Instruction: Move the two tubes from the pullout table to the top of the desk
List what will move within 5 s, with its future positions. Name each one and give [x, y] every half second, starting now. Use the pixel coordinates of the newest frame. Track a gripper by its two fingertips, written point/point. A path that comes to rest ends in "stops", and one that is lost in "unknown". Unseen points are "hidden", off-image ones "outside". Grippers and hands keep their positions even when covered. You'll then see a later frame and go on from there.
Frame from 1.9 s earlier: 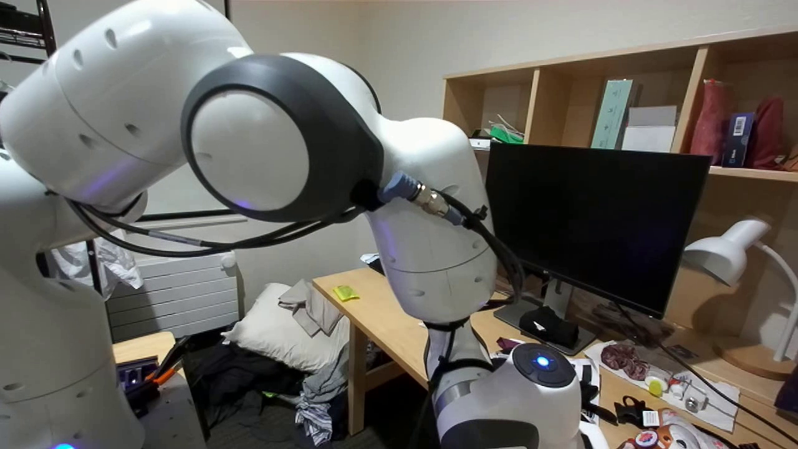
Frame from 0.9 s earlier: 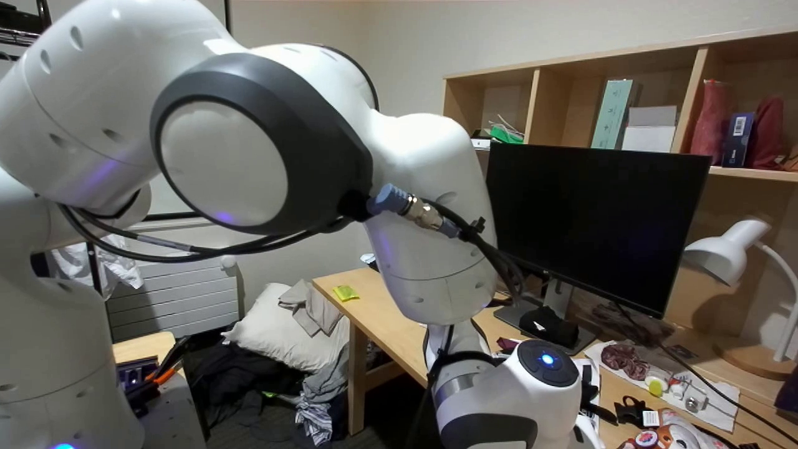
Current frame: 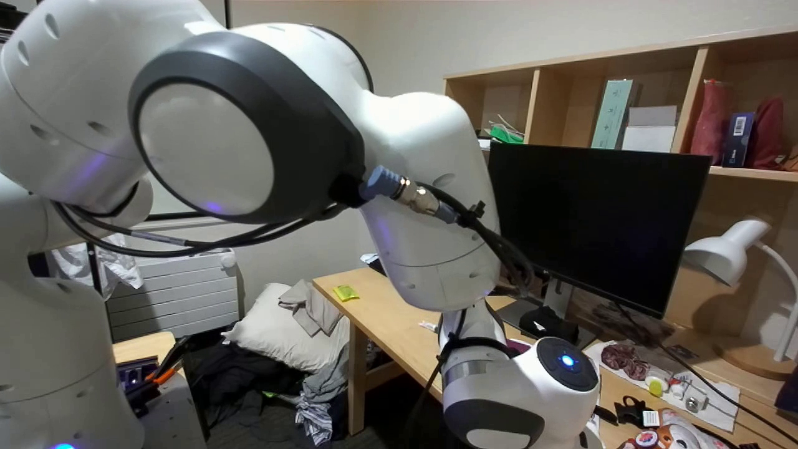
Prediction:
small grey tube: hidden hidden hidden hidden [461, 319] [423, 301] [400, 292] [396, 304] [409, 311] stops
gripper: outside outside [513, 387]/[509, 381] [489, 329]/[485, 323] [465, 323]/[462, 319] [407, 293]/[404, 290] [404, 298]/[400, 295] [399, 311]/[394, 309] [411, 316]/[406, 314] stops

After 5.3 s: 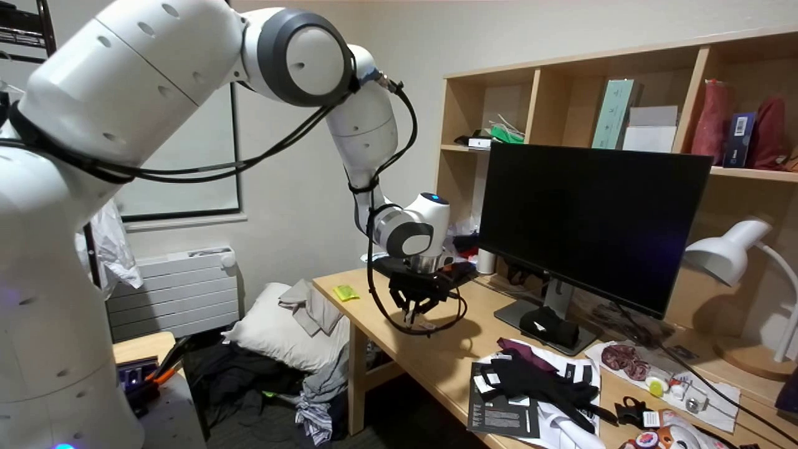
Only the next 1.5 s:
small grey tube: [410, 321] [415, 332] stops
gripper: [411, 321]/[406, 320] [418, 323]/[409, 320] [430, 324]/[405, 318] [433, 312]/[401, 302]

